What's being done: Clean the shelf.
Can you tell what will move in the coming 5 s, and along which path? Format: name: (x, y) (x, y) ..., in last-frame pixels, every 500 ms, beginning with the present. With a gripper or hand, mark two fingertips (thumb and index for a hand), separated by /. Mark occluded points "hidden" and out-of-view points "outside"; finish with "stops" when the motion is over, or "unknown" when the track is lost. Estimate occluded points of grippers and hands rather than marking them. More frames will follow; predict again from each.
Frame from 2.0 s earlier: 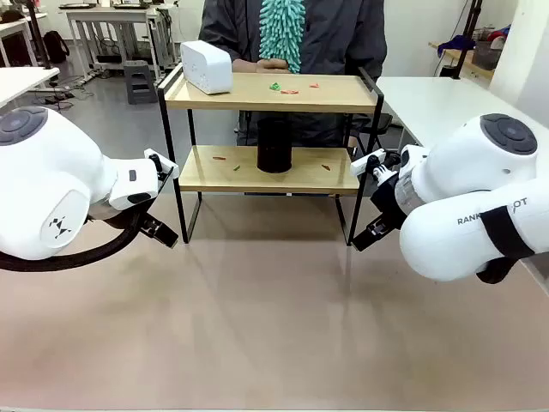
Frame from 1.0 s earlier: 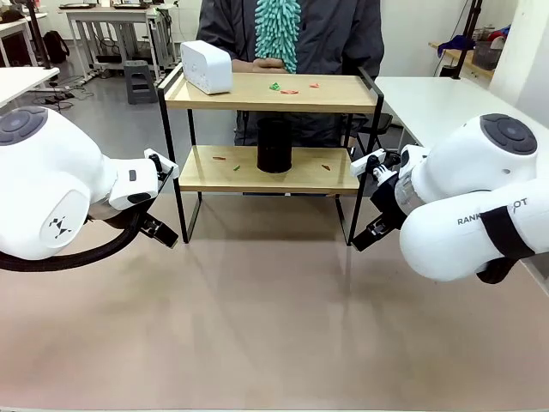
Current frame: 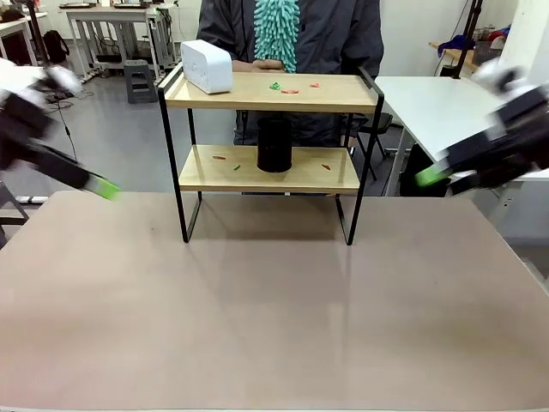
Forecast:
turquoise microfiber duster: (276, 29) (273, 29) (248, 27) (162, 33) (130, 98) (128, 94) (127, 91) (129, 90) (128, 89) (129, 89) (130, 84)
hand on the left: (281, 64)/(286, 71) (278, 65)/(281, 73) (273, 64)/(277, 72) outside (163, 64)/(169, 76) (160, 62)/(168, 74) (160, 60)/(167, 73) (161, 60)/(168, 73) (160, 60)/(167, 73) (160, 60)/(167, 73) (163, 96)/(165, 111)
robot's left gripper: (118, 200)/(106, 188) outside outside outside outside outside/(17, 102) (66, 58)/(80, 104) (105, 75)/(112, 119) (110, 83)/(114, 112) (115, 95)/(117, 108) (115, 100)/(115, 106)
robot's right gripper: (447, 195)/(421, 182) outside outside outside stops

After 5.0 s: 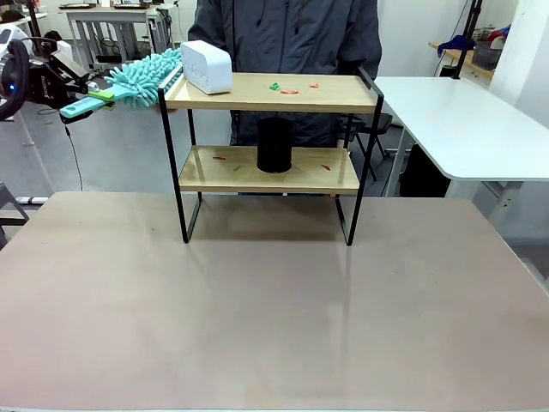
turquoise microfiber duster: (130, 84) (116, 74) (30, 150) (44, 205) (49, 225) (49, 223) (49, 227) (50, 256) (116, 204) (140, 211) (139, 191)
black cylindrical cup: (274, 145) (274, 145) (274, 145) (274, 145) (274, 145) (278, 129) (272, 94) (256, 76) (250, 78) stops
hand on the left: (163, 96)/(165, 111) (220, 158)/(214, 168) (197, 153)/(191, 165) (220, 145)/(215, 157) (259, 127)/(267, 141) (276, 116)/(281, 128) (263, 88)/(267, 98) (252, 71)/(255, 82) (239, 72)/(245, 82) (234, 71)/(240, 82) (244, 71)/(247, 82)
hand on the right: outside (330, 173)/(333, 187) (315, 173)/(317, 190) (312, 173)/(315, 190) (322, 172)/(325, 187) (342, 178)/(345, 191) (338, 180)/(339, 194) (329, 178)/(329, 194) stops
robot's left gripper: (115, 100)/(115, 106) (82, 98)/(83, 104) outside outside outside outside outside outside (24, 262)/(23, 259) (80, 251)/(78, 250) (93, 239)/(88, 238)

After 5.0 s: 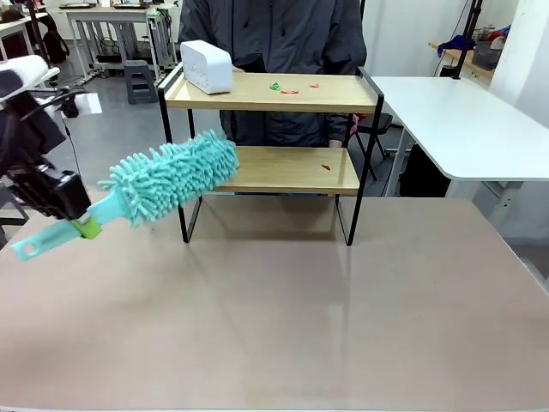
turquoise microfiber duster: (139, 191) (157, 167) (179, 158) (192, 157) (205, 156) (240, 156) (278, 156) (267, 175) (245, 200) (213, 214) (144, 184)
black cylindrical cup: (249, 76) (263, 74) (291, 72) (290, 71) (289, 71) (293, 68) (302, 69) (306, 69) stops
thin red paper scrap: hidden (219, 158) (219, 158) (225, 159) (232, 159) (266, 162) hidden hidden hidden (313, 253) (313, 253)
small green paper scrap: (237, 168) (237, 168) (237, 168) hidden hidden hidden hidden hidden hidden (307, 255) (307, 255)
pointed red paper scrap: (326, 167) (326, 167) (326, 167) (326, 167) (326, 167) (326, 167) (326, 167) (316, 206) (305, 255) (295, 295) (293, 299)
hand on the left: (244, 71)/(247, 82) (258, 70)/(263, 80) (287, 70)/(290, 79) (287, 70)/(288, 78) (286, 69)/(287, 77) (292, 65)/(296, 74) (302, 65)/(306, 74) stops
hand on the right: (329, 178)/(329, 194) (335, 179)/(335, 194) (351, 182)/(353, 195) stops
robot's left gripper: (93, 239)/(88, 238) (131, 211)/(125, 212) (162, 197)/(156, 198) (175, 191)/(169, 192) (188, 193)/(182, 194) (225, 193)/(219, 193) (259, 190)/(254, 189) (263, 198)/(257, 197) (247, 204)/(242, 202) (143, 239)/(142, 236) (102, 238)/(103, 235)

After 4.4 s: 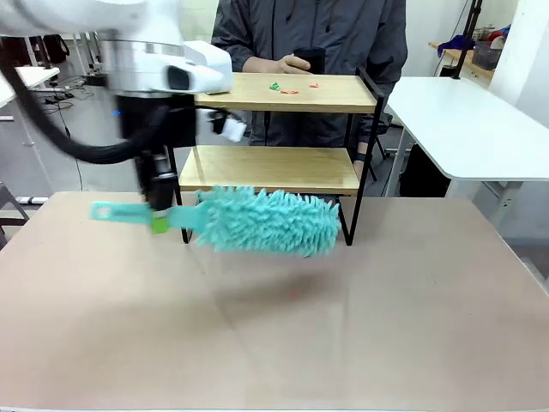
turquoise microfiber duster: (226, 220) (157, 190) (89, 160) (43, 143) (33, 147) (23, 151) (17, 153) (17, 153) (18, 91) (47, 29) (79, 30)
black cylindrical cup: (310, 70) (308, 70) (306, 70) (301, 80) (293, 103) (285, 127) (280, 141) stops
white rounded box: (206, 67) (206, 67) (206, 67) (206, 67) (206, 67) (206, 67) (211, 55) (225, 26) (237, 15) (245, 14) (247, 13)
hand on the left: (309, 65)/(311, 74) (307, 66)/(309, 74) (305, 67)/(307, 74) (299, 73)/(298, 85) (287, 89)/(280, 110) (276, 105)/(261, 136) (254, 86)/(239, 115) (217, 17)/(210, 26) (223, 6)/(231, 4) (235, 13)/(253, 6) (236, 12)/(254, 6)
hand on the right: (353, 182)/(354, 195) (353, 182)/(354, 195) (353, 182)/(354, 195) (352, 182)/(354, 195) (352, 182)/(353, 195) (351, 182)/(353, 195) (350, 181)/(351, 194) (346, 180)/(348, 193) (335, 179)/(336, 194) (326, 179)/(326, 195) (327, 179)/(327, 195)
robot's left gripper: (168, 231)/(165, 228) (108, 243)/(108, 239) outside outside outside outside outside outside outside (11, 55)/(7, 61) (95, 81)/(90, 86)

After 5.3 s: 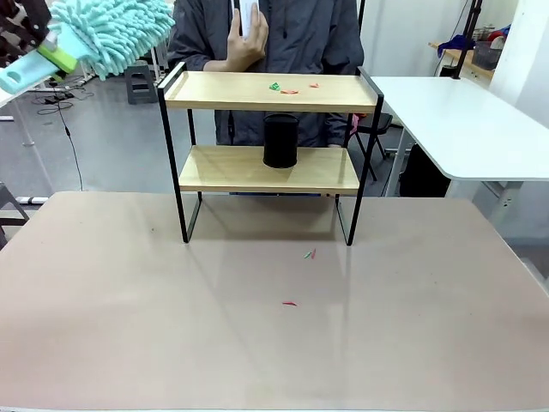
turquoise microfiber duster: (93, 36) (153, 34) (190, 47) (221, 64) (241, 70) (253, 75) (255, 76) (224, 54) (112, 19) (25, 75) (27, 127)
white rounded box: (247, 11) (272, 9) (289, 9) (304, 10) (305, 12) (305, 13) (305, 13) (305, 13) hidden (300, 12) (285, 8)
crumpled green paper scrap: (274, 87) (274, 87) (274, 87) (274, 87) (282, 86) (309, 105) (333, 171) (345, 253) stops
long red paper scrap: (289, 92) (289, 92) (289, 92) (289, 92) (289, 92) (305, 116) (314, 181) (315, 257) stops
short red paper scrap: (314, 85) (314, 85) (314, 85) (314, 85) (314, 85) (333, 92) (337, 175) (325, 293) stops
hand on the left: (236, 9)/(255, 3) (263, 3)/(282, 1) (280, 3)/(299, 2) (294, 4)/(314, 3) (297, 6)/(317, 6) (296, 6)/(315, 7) (296, 6)/(315, 8) (295, 6)/(314, 8) (292, 6)/(311, 7) (289, 5)/(308, 6) (265, 3)/(285, 5)
hand on the right: (328, 179)/(328, 195) (343, 182)/(345, 195) (349, 182)/(351, 195) stops
robot's left gripper: (73, 72)/(68, 78) (134, 65)/(127, 68) (189, 74)/(181, 76) (205, 89)/(198, 90) (224, 95)/(217, 96) (226, 102)/(220, 102) (202, 99)/(199, 100) (151, 85)/(151, 87) (17, 17)/(17, 22) outside (29, 182)/(24, 186)

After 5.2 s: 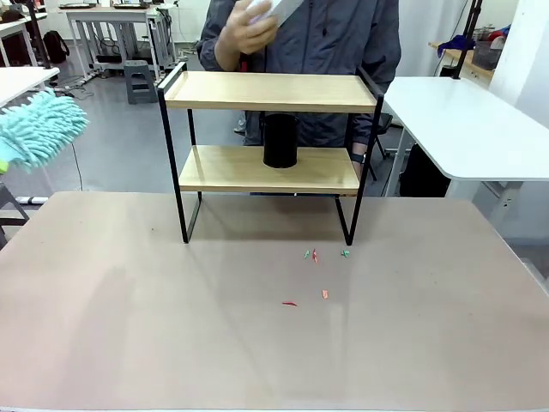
turquoise microfiber duster: (30, 133) (28, 130) (30, 106) (98, 46) (136, 49) (220, 88) (260, 123) (274, 144) (273, 158) stops
white rounded box: (276, 5) (225, 51) (218, 66) stops
hand on the left: (250, 2)/(270, 5) (232, 27)/(208, 23) (199, 1)/(184, 16) (250, 123)/(243, 134) (241, 157)/(236, 170) (252, 179)/(249, 191) (250, 185)/(248, 195) (250, 185)/(249, 195) outside outside outside
robot's left gripper: (6, 172)/(1, 177) outside outside (18, 44)/(18, 48) (88, 113)/(88, 115) (104, 131)/(108, 132) (121, 132)/(127, 132) (146, 140)/(151, 141) (145, 146)/(151, 148) stops
robot's right gripper: outside outside outside (509, 92)/(532, 33) (528, 89)/outside (493, 65)/(513, 4) (396, 87)/(402, 35) (362, 149)/(361, 116) (363, 181)/(366, 155) (368, 194)/(378, 164) (364, 196)/(369, 177)

